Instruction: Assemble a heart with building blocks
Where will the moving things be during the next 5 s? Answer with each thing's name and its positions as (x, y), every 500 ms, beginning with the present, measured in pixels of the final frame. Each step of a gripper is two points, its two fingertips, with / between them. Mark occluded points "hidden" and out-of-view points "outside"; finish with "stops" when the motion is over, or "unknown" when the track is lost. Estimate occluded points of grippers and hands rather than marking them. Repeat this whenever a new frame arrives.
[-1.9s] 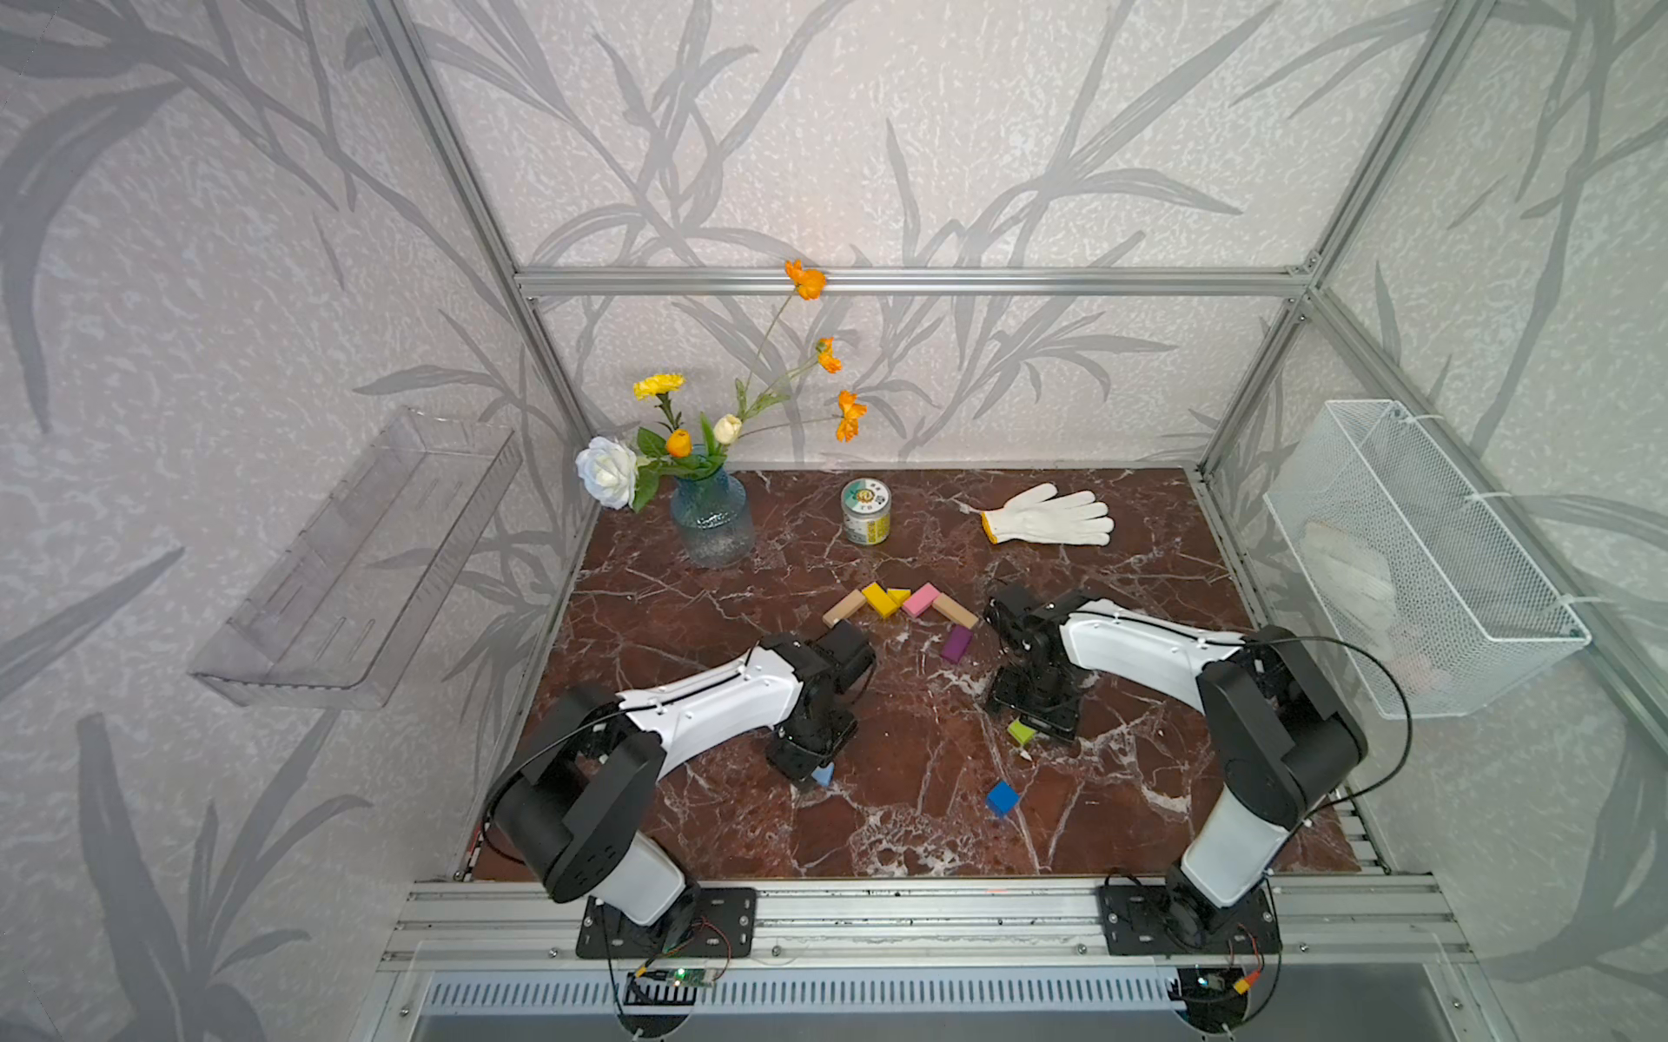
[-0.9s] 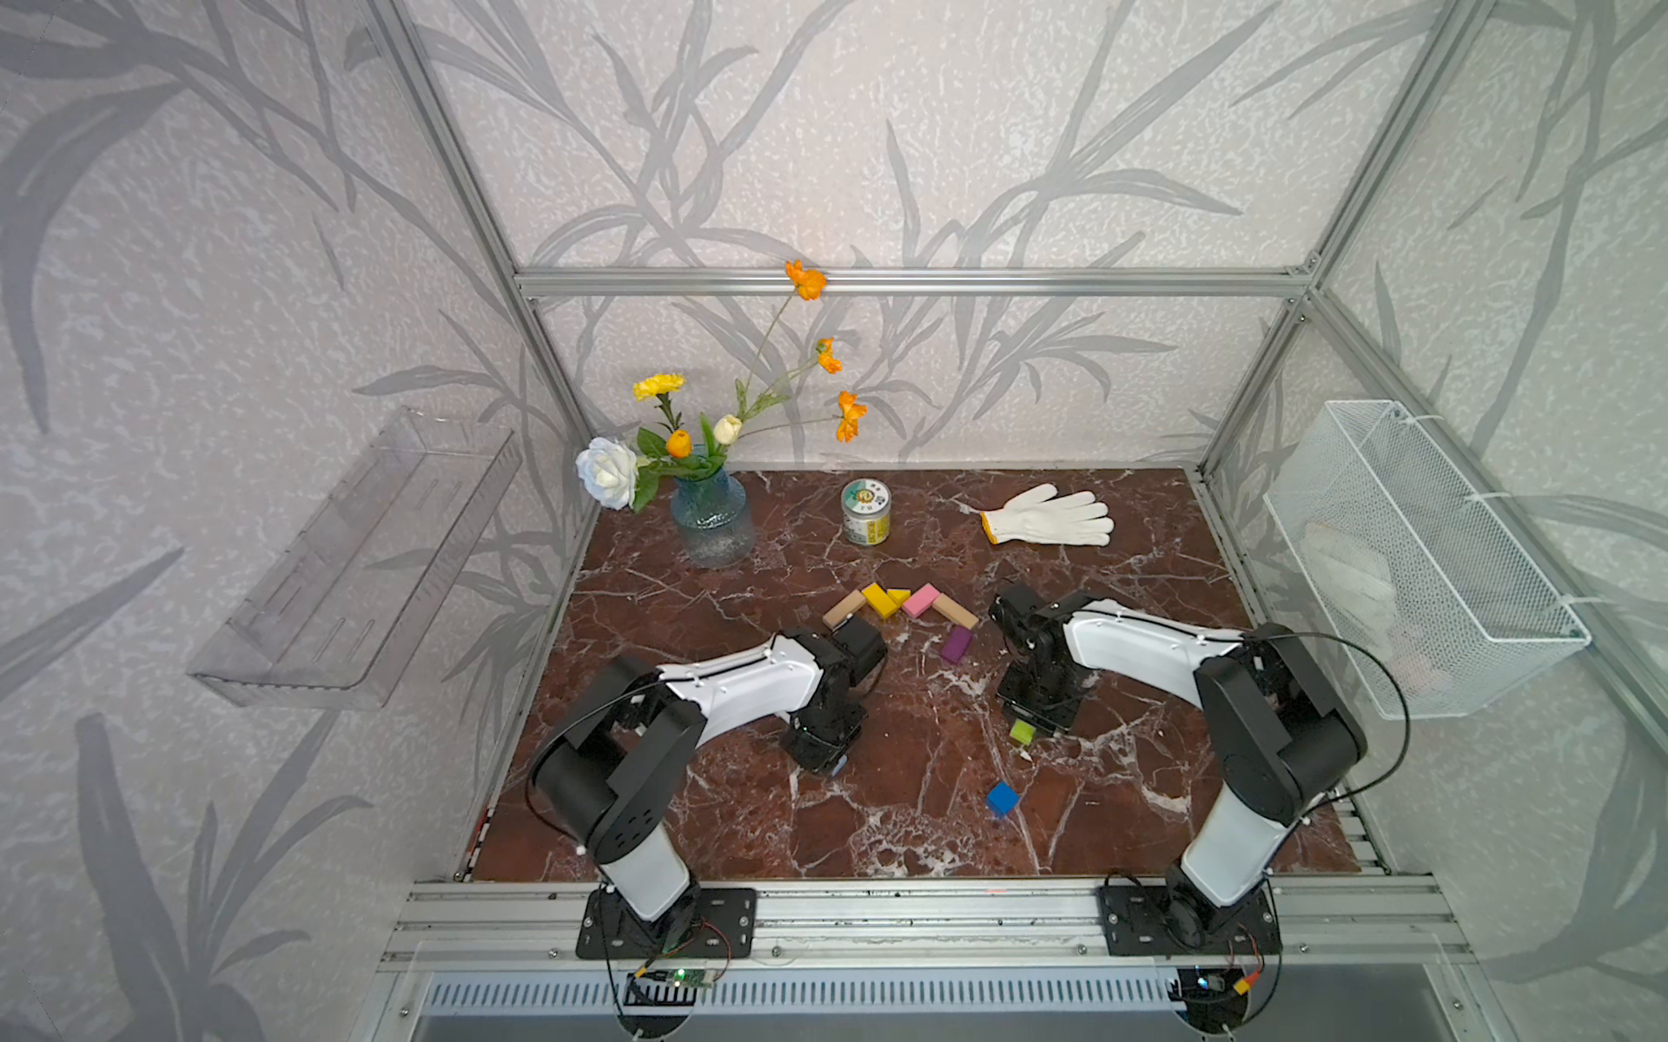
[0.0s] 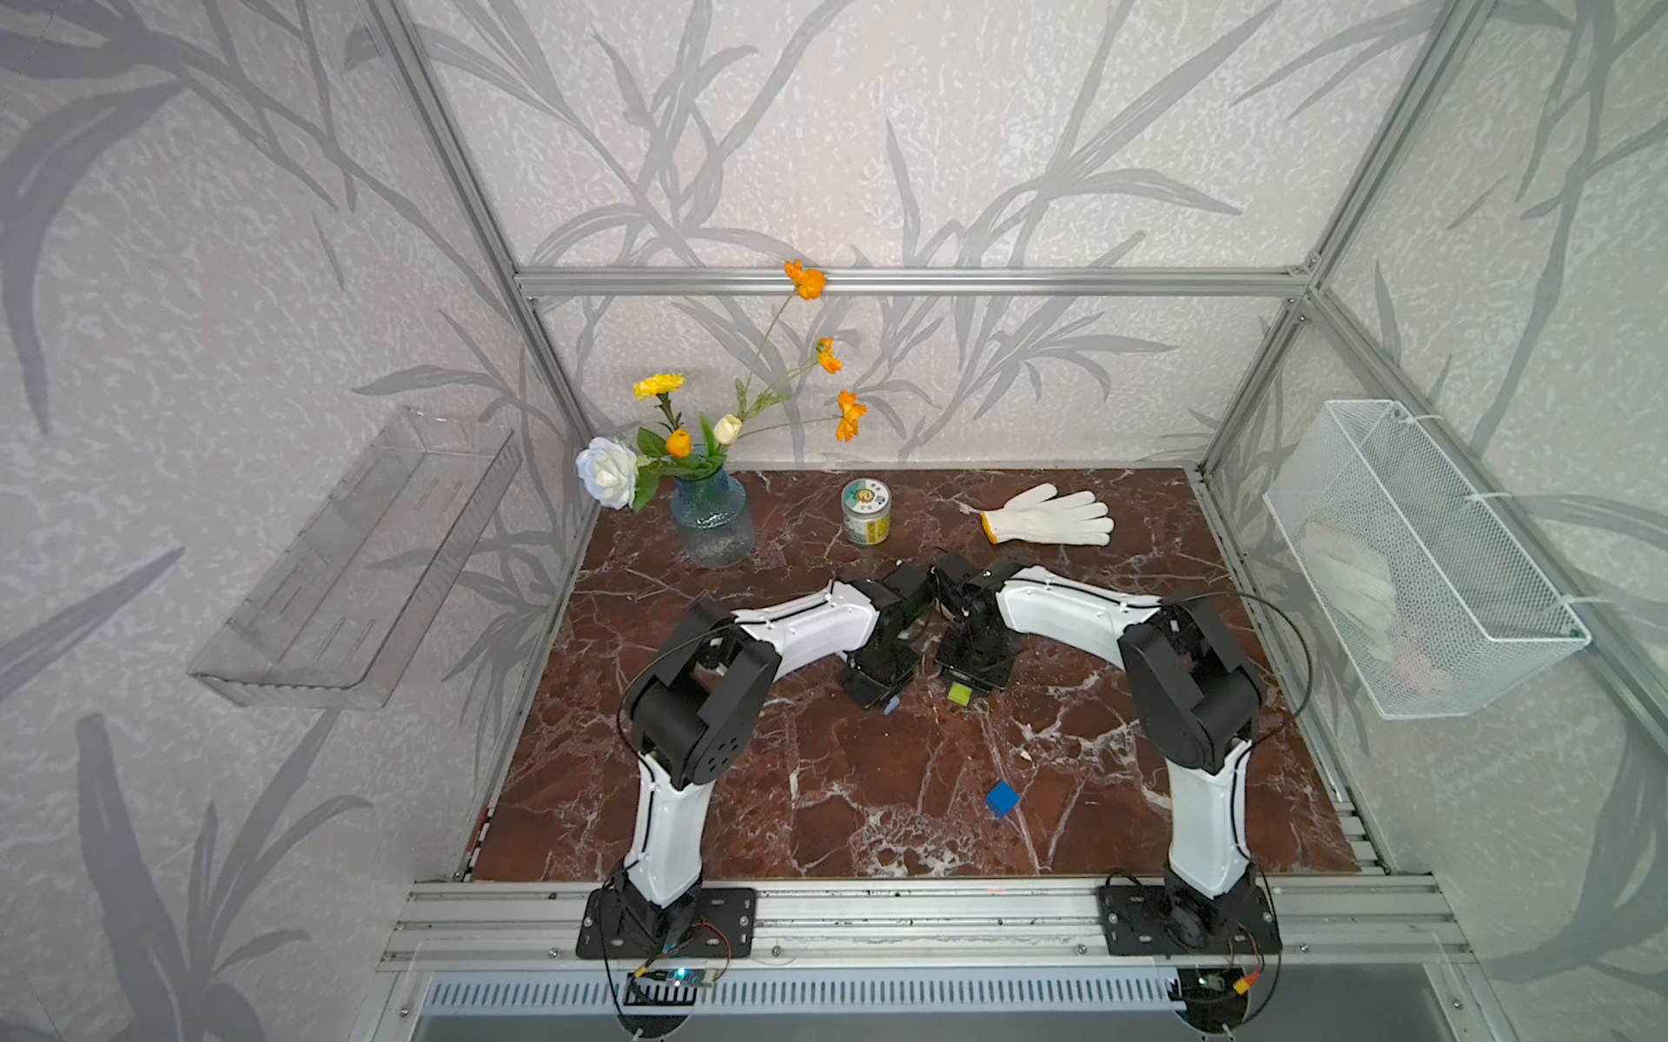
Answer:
left gripper: (873, 703)/(897, 688) (875, 695)/(898, 679) (877, 686)/(900, 670) (878, 677)/(902, 662) (873, 672)/(895, 658) (871, 669)/(891, 656) (866, 671)/(890, 656) (858, 656)/(895, 635) (801, 650)/(843, 627) (743, 654)/(782, 633) (738, 655)/(777, 634)

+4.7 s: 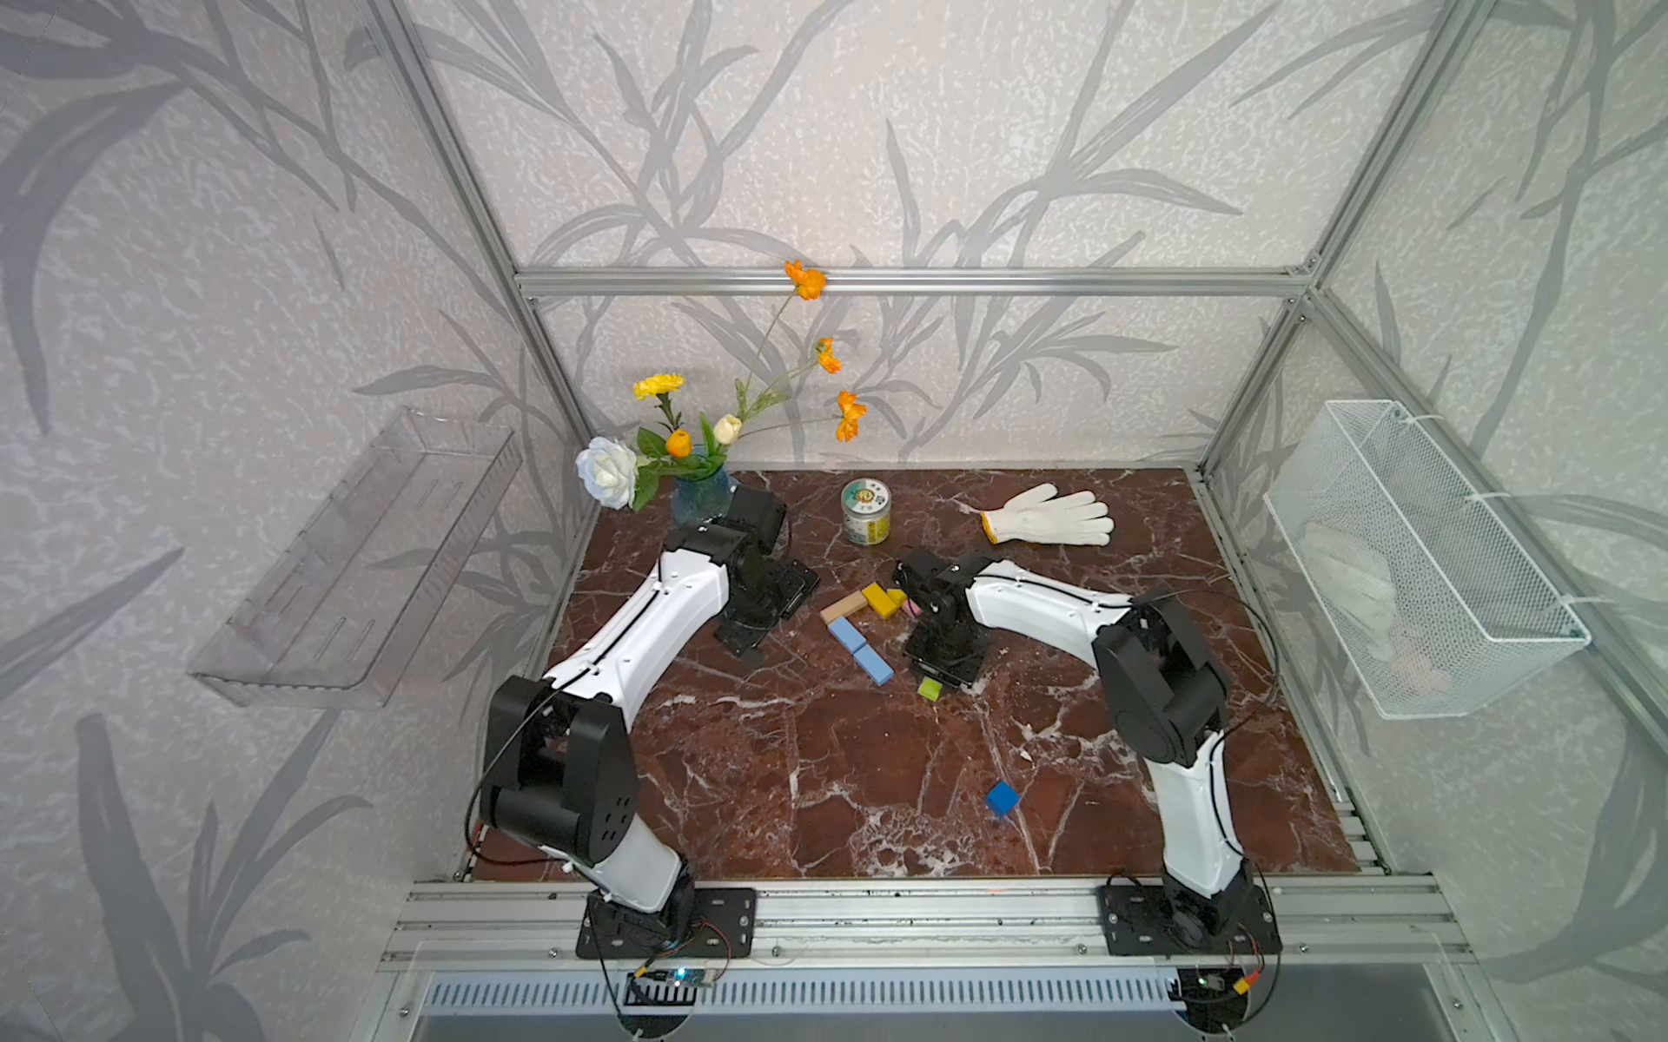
right gripper: (923, 672)/(949, 685) (924, 671)/(950, 684) (926, 669)/(953, 682) (935, 658)/(981, 671) (978, 748)/(1020, 757) (991, 808)/(1026, 797) (986, 810)/(1015, 793) (933, 773)/(957, 757) (890, 733)/(913, 717) (886, 709)/(910, 693) (891, 697)/(917, 681)

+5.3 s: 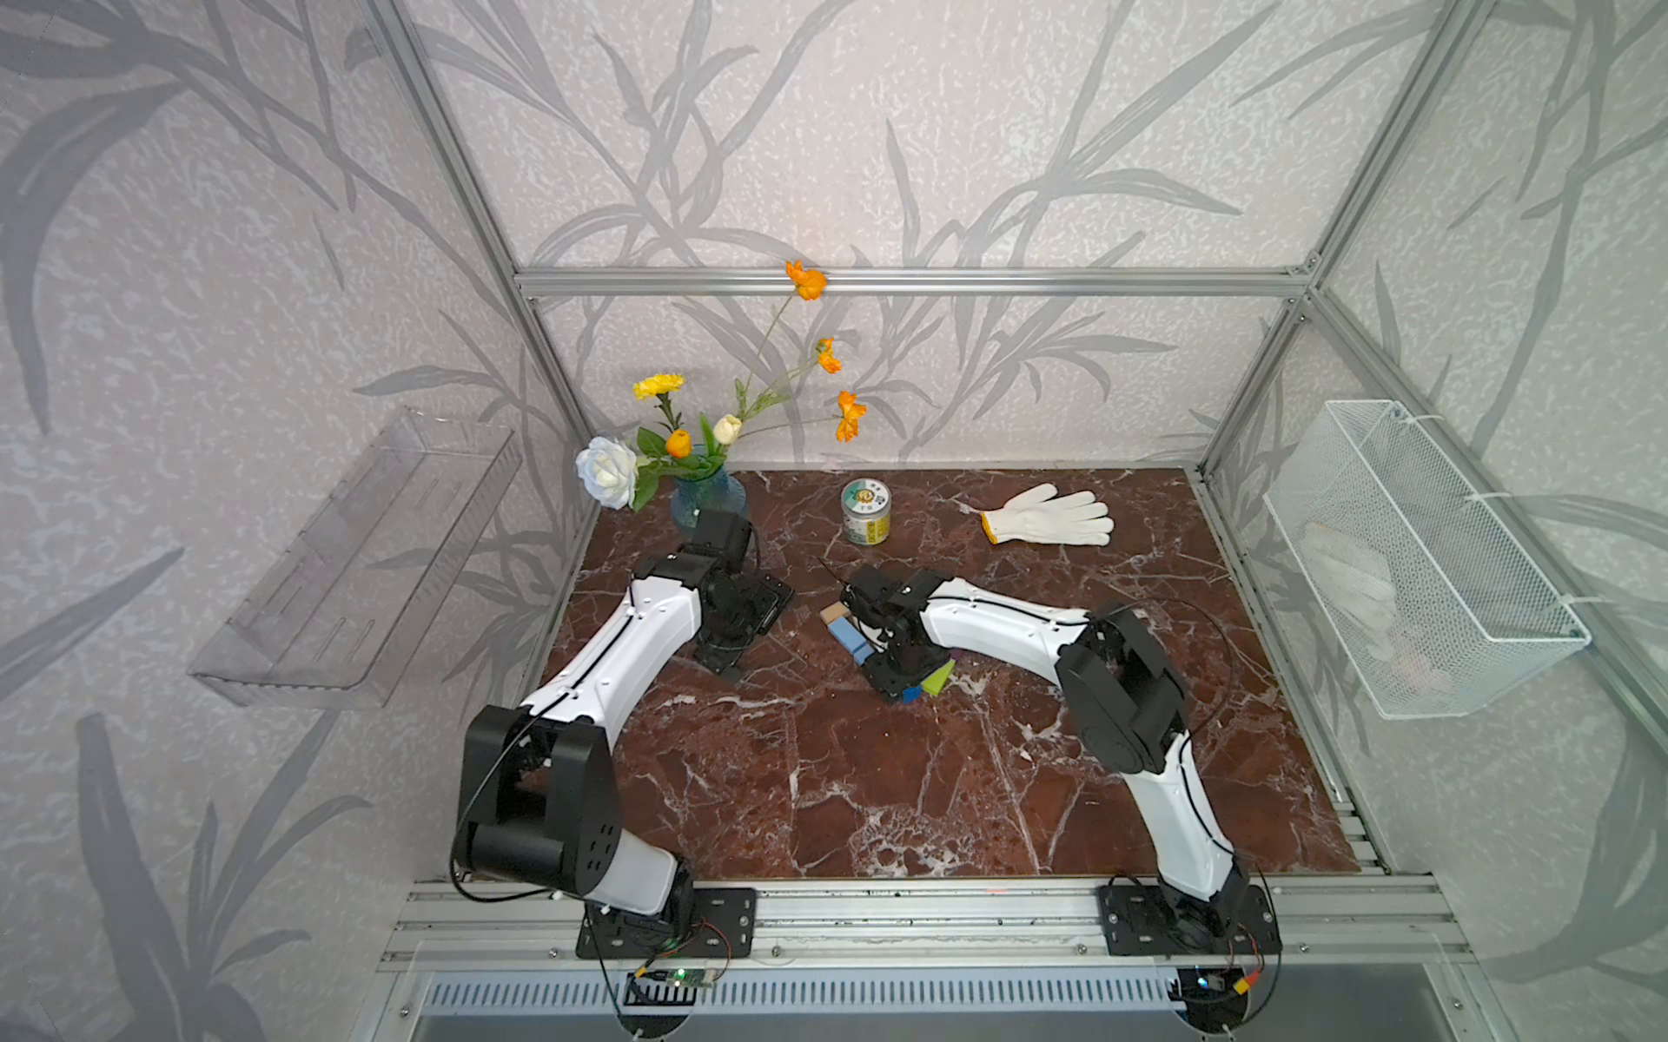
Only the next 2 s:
left gripper: (714, 669)/(753, 649) (712, 653)/(752, 632) (701, 631)/(738, 610) (678, 662)/(724, 652) (657, 669)/(704, 664)
right gripper: (891, 696)/(920, 680) (890, 658)/(925, 654) (1008, 654)/(1035, 665) (1056, 655)/(1086, 668) (1072, 665)/(1107, 674)

